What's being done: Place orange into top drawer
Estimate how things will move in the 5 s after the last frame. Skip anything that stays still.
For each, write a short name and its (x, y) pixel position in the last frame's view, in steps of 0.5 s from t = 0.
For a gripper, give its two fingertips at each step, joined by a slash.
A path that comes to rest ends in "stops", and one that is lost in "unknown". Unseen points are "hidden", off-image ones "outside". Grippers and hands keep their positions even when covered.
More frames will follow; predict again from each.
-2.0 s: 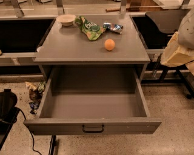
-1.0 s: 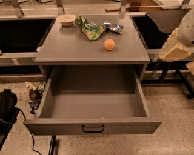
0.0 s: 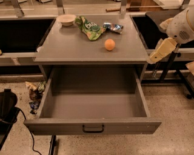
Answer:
robot gripper: (149, 61)/(161, 26) (147, 61)/(160, 26) (136, 58)/(151, 29) (126, 56)/(142, 31) (121, 56)/(138, 32) (116, 55)/(133, 33) (111, 52)/(126, 33) (106, 50)/(119, 34) (102, 49)/(114, 36) (103, 46)/(108, 40) (103, 42)/(107, 37)

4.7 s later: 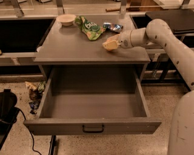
orange: (110, 45) (110, 41) (108, 43) (104, 47) (101, 52) (96, 61) (95, 63) (94, 68) (95, 76) (96, 83) (99, 90)
robot gripper: (103, 45)/(108, 40) (103, 40)/(107, 35) (101, 42)/(104, 37) (97, 47)/(100, 42) (93, 52)/(96, 46) (89, 61)/(91, 55) (87, 64)/(90, 58) (86, 70)/(88, 63) (87, 77)/(89, 70) (88, 85)/(90, 78) (91, 91)/(93, 84)

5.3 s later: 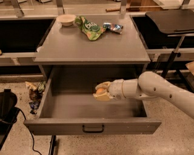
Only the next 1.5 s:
orange: (101, 93) (106, 94) (112, 97) (118, 101)
robot gripper: (94, 95)/(96, 88) (99, 95)/(102, 89) (101, 98)/(106, 87) (101, 102)/(110, 84)

